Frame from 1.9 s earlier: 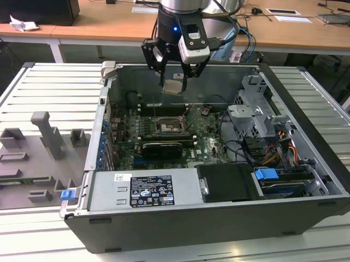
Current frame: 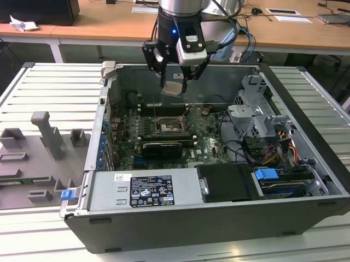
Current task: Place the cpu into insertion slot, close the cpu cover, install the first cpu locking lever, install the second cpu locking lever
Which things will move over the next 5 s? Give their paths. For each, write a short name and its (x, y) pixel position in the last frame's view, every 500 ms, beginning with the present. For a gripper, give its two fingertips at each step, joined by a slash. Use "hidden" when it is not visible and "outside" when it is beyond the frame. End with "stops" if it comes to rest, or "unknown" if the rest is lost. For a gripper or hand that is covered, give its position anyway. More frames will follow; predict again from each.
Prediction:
gripper: (182, 93)/(164, 89) (182, 93)/(165, 89) (183, 93)/(165, 89) (183, 93)/(165, 89) (183, 94)/(166, 89) (183, 96)/(167, 89) (183, 97)/(168, 90) (183, 98)/(168, 90) stops

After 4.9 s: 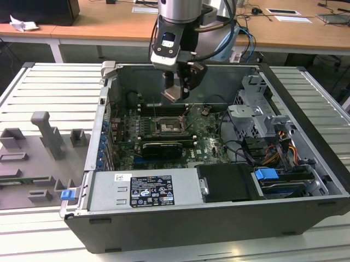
square silver CPU: (174, 93) (174, 96) (173, 99) (173, 101) (173, 104) (172, 106) (172, 109) (171, 111) (171, 114) (171, 116) (171, 118)
gripper: (183, 100)/(170, 91) (183, 102)/(171, 92) (183, 104)/(173, 94) (182, 108)/(173, 97) (181, 111)/(172, 100) (181, 114)/(172, 103) (180, 116)/(172, 105) (179, 119)/(172, 108) (177, 122)/(173, 111) (176, 125)/(173, 114) (175, 128)/(173, 116)

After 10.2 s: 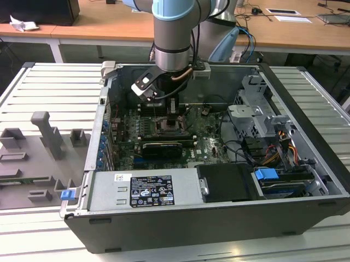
gripper: (171, 127)/(171, 124) (171, 126)/(171, 125) (171, 125)/(171, 125) (173, 124)/(173, 124) (174, 121)/(174, 121) (174, 117)/(174, 117) (178, 116)/(177, 116) (179, 111)/(179, 111) (188, 110)/(188, 110) (194, 111)/(194, 111) (199, 111)/(199, 111)

